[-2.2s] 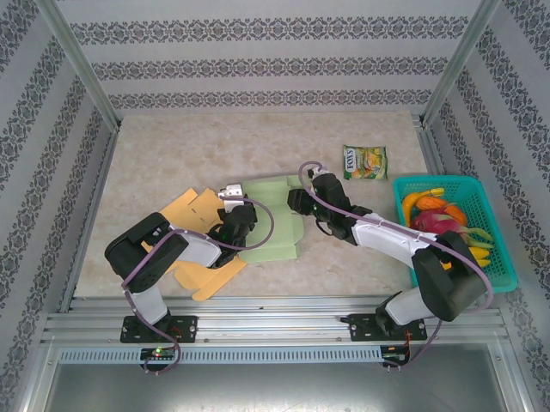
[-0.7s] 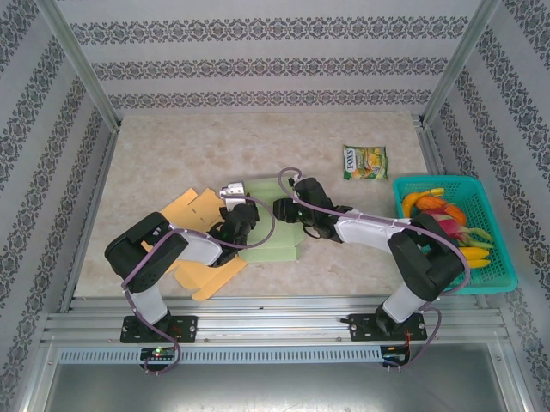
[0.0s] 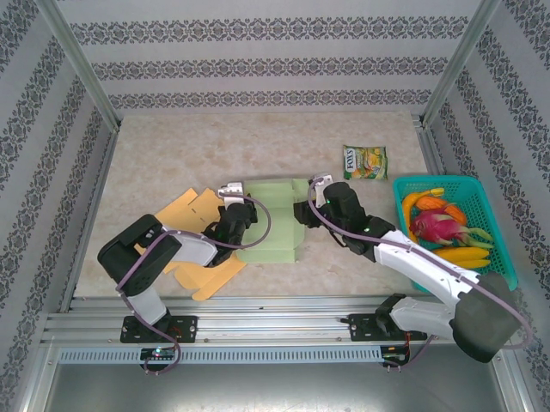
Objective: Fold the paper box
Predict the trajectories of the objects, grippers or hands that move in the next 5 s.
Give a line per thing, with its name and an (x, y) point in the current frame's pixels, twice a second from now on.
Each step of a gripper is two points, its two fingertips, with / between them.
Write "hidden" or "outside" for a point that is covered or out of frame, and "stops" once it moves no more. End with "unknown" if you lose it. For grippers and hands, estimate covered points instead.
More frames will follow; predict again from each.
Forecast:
green paper box: (270, 221) (263, 223) (263, 224) (263, 224) (263, 222) (268, 219) (273, 216) (271, 216) (269, 217) (277, 226) (290, 238)
robot's left gripper: (243, 193)/(245, 193) (239, 194)/(240, 194) (244, 193)/(245, 193) (245, 193)/(246, 194) (240, 192)/(241, 192) (238, 195)/(240, 195) (240, 194)/(242, 193) (237, 194)/(239, 194) (235, 195)/(236, 195) (264, 194)/(265, 195) (284, 200)/(285, 201)
robot's right gripper: (297, 204)/(309, 201) (319, 204)/(331, 200) (303, 208)/(311, 203) (291, 211)/(298, 205) (289, 200)/(297, 195) (286, 197)/(293, 194) (297, 187)/(305, 185) (289, 189)/(299, 185) (289, 195)/(302, 190) (323, 186)/(338, 185) (320, 203)/(335, 203)

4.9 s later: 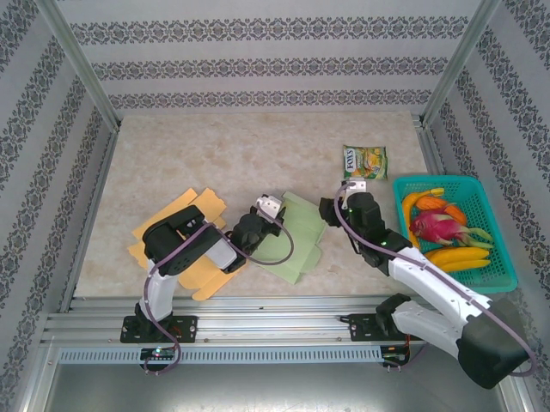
green paper box: (289, 237) (294, 243) (299, 250) stops
robot's left gripper: (281, 201)/(282, 202) (287, 205)/(288, 206) (289, 213)/(290, 213) (287, 213)/(293, 216) (274, 216)/(287, 225) (272, 212)/(281, 220) (276, 214)/(283, 219) (266, 210)/(273, 214) (253, 212)/(261, 215) (243, 216)/(251, 218) (227, 219)/(238, 221)
robot's right gripper: (325, 199)/(339, 199) (317, 210)/(332, 209) (326, 211)/(340, 210) (324, 218)/(339, 218) stops

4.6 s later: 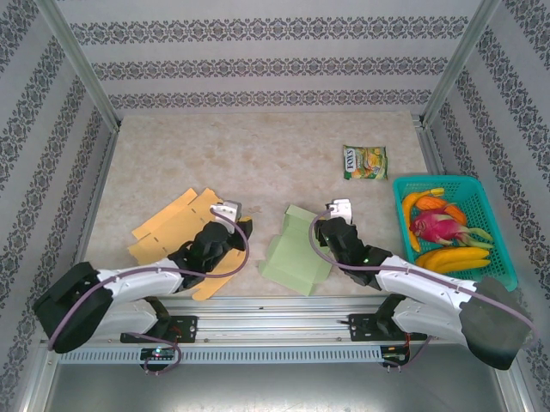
green paper box: (297, 250) (299, 250) (300, 251) (300, 251) (300, 251) (306, 242) (309, 222) (306, 218) (308, 218) (320, 212) (290, 204)
robot's left gripper: (240, 215)/(249, 218) (226, 220)/(238, 221) (224, 224)/(238, 221) (225, 232)/(240, 229) (227, 235)/(241, 232) (233, 233)/(248, 232) (252, 239)/(270, 239) (261, 232)/(281, 229) (271, 230)/(288, 228) (290, 210)/(290, 210) (280, 194)/(281, 194)
robot's right gripper: (321, 218)/(336, 217) (326, 216)/(341, 215) (331, 200)/(347, 198) (320, 211)/(335, 205) (304, 226)/(317, 215) (318, 212)/(332, 205) (334, 203)/(347, 205) (334, 211)/(346, 214) (334, 210)/(346, 213) (335, 203)/(349, 205) (341, 189)/(369, 189)

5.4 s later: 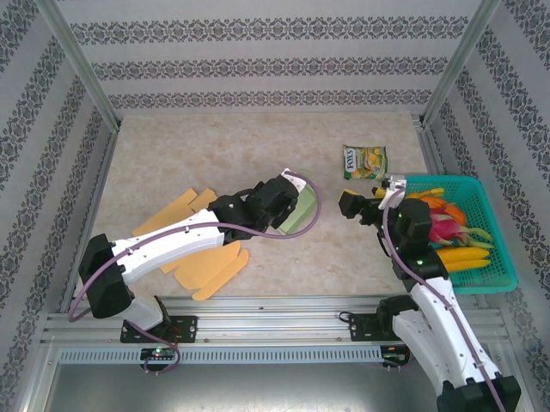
green paper box: (290, 204) (294, 207) (287, 215) (283, 226) (282, 232) (283, 233) (283, 233) (282, 233) (279, 233) (280, 235) (280, 238)
robot's left gripper: (278, 194)/(278, 194) (276, 193)/(276, 193) (271, 199)/(271, 200) (268, 212)/(268, 213) (268, 213)/(268, 214) (271, 217)/(271, 218) (270, 209)/(271, 219) (240, 166)/(262, 187) (187, 174)/(220, 166) (198, 190)/(228, 177) (200, 196)/(228, 178)
robot's right gripper: (345, 190)/(372, 189) (327, 195)/(352, 186) (317, 197)/(329, 185) (304, 218)/(311, 201) (301, 225)/(304, 211) (300, 225)/(301, 214) (300, 221)/(300, 221) (300, 216)/(300, 216) (291, 220)/(291, 220) (296, 219)/(296, 219) (300, 229)/(300, 229)

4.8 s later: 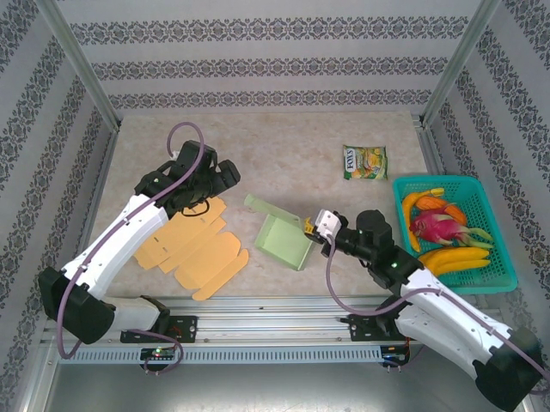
green paper box: (283, 235) (277, 240) (272, 245) (271, 244) (271, 243) (271, 243) (272, 243) (273, 244) (274, 243) (278, 239) (280, 237)
robot's left gripper: (203, 192)/(232, 175) (193, 200)/(222, 182) (201, 210)/(228, 191) (228, 216)/(254, 199) (241, 218)/(265, 202) (228, 197)/(252, 184) (245, 216)/(270, 205) (237, 220)/(264, 209) (254, 227)/(281, 217) (256, 230)/(282, 222) (252, 235)/(278, 226)
robot's right gripper: (302, 225)/(302, 225) (296, 231)/(296, 231) (287, 233)/(287, 233) (288, 228)/(288, 228) (291, 227)/(291, 227) (290, 234)/(290, 234) (290, 234)/(290, 234) (292, 233)/(292, 233) (293, 230)/(293, 230) (293, 238)/(297, 223) (302, 239)/(312, 220)

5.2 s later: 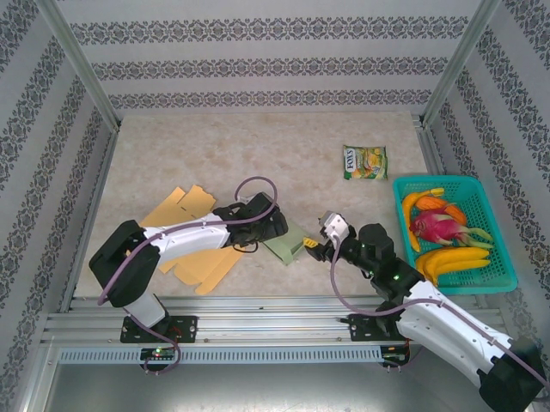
robot's left gripper: (254, 236)/(280, 227) (258, 236)/(286, 229) (255, 239)/(282, 232) (255, 241)/(283, 235) (253, 245)/(280, 239) (242, 240)/(272, 234) (237, 216)/(265, 213) (247, 220)/(270, 217) (246, 227)/(267, 221) (251, 230)/(276, 224) (254, 241)/(280, 227)
robot's right gripper: (305, 237)/(319, 220) (308, 237)/(326, 234) (311, 241)/(328, 247) (298, 240)/(316, 247) (297, 243)/(315, 249) (298, 238)/(316, 241) (302, 229)/(321, 227) (299, 224)/(316, 220) (297, 233)/(314, 233) (303, 232)/(317, 233) (306, 233)/(321, 234)

